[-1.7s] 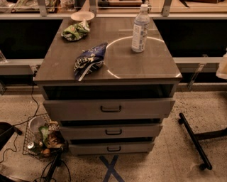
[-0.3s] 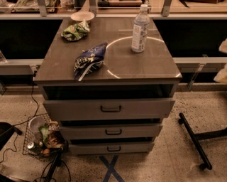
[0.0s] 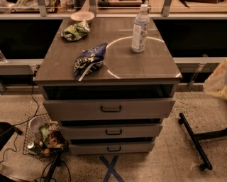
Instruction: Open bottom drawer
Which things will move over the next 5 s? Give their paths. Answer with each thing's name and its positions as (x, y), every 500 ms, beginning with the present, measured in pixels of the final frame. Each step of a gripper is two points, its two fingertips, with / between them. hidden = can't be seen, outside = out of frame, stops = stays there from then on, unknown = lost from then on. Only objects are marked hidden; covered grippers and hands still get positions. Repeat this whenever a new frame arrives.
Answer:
white robot gripper with yellow fingers: (204, 85)/(205, 92) (185, 116)/(186, 122) (193, 104)/(190, 135) (213, 72)/(205, 140) (218, 61)/(209, 141) (199, 81)/(192, 150) (179, 100)/(174, 160) (161, 117)/(159, 170) (148, 128)/(149, 179) (149, 129)/(148, 180) (146, 137)/(145, 181)

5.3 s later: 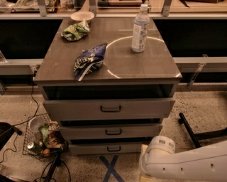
white robot gripper with yellow fingers: (143, 145)/(142, 181) (140, 146)/(136, 181) (138, 146)/(134, 181) (136, 146)/(132, 181) (133, 145)/(129, 180) (128, 144)/(126, 179) (123, 144)/(123, 178) (121, 144)/(122, 178) (119, 144)/(121, 179) (117, 145)/(120, 179) (116, 146)/(120, 179)

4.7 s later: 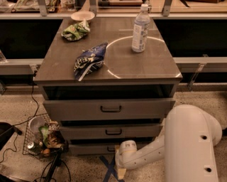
grey drawer with black handle: (112, 146) (112, 146) (112, 146) (112, 146) (112, 146) (112, 146) (112, 146) (112, 146) (112, 148) (112, 151) (112, 152)
white robot gripper with yellow fingers: (116, 145)/(120, 179) (116, 146)/(120, 179) (115, 146)/(119, 179) (114, 147)/(118, 178) (112, 147)/(117, 178) (112, 148)/(117, 179) (111, 149)/(116, 179) (112, 151)/(115, 173) (112, 155)/(114, 169) (112, 158)/(114, 167) (112, 160)/(114, 167)

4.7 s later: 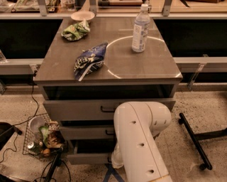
white robot gripper with yellow fingers: (112, 159)/(114, 167) (112, 160)/(114, 167) (112, 161)/(114, 167) (113, 161)/(114, 167) (113, 162)/(115, 167) (114, 162)/(115, 167) (118, 159)/(119, 165) (120, 155)/(120, 162) (121, 153)/(122, 160) (124, 151)/(125, 157) (127, 150)/(127, 156)

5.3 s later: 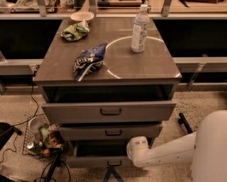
grey drawer with black handle: (112, 154) (112, 154) (112, 154) (112, 154) (112, 154) (112, 154) (112, 154) (112, 154) (113, 159) (113, 162) (113, 163)
white robot gripper with yellow fingers: (128, 149)/(129, 155) (132, 149)/(132, 155) (134, 149)/(134, 155) (135, 150)/(135, 156) (135, 151)/(136, 156) (134, 151)/(135, 157) (134, 151)/(135, 156) (136, 154)/(137, 158) (137, 161)/(138, 165) (138, 167)/(139, 171) (138, 167)/(139, 172)

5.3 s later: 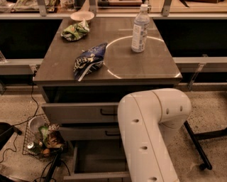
grey drawer with black handle: (113, 163) (113, 163) (113, 163) (113, 164) (113, 166) (113, 166) (113, 168) stops
white robot gripper with yellow fingers: (138, 167)/(139, 171) (137, 166)/(138, 171) (138, 167)/(139, 172) (138, 169)/(139, 174) (138, 172)/(139, 177) (138, 172)/(139, 178) (137, 175)/(138, 180) (137, 176)/(138, 181) (137, 176)/(138, 181) (137, 172)/(138, 181) (137, 164)/(139, 181)

